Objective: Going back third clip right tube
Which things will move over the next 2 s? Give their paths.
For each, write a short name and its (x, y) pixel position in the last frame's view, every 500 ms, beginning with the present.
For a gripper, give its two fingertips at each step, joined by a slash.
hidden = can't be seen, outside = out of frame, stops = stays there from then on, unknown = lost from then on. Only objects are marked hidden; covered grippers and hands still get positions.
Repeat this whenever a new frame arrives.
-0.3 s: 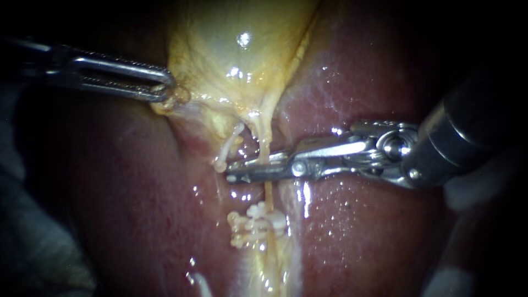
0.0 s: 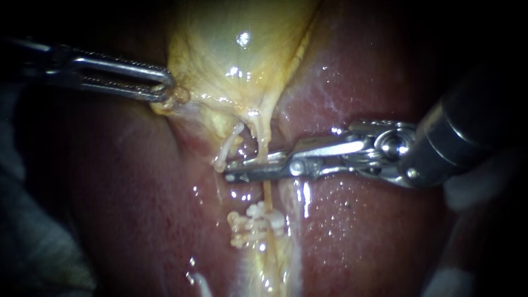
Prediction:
right gripper: (229, 167)/(225, 177) (236, 151)/(225, 174) (245, 141)/(237, 176) (271, 139)/(272, 185) (298, 137)/(295, 190)

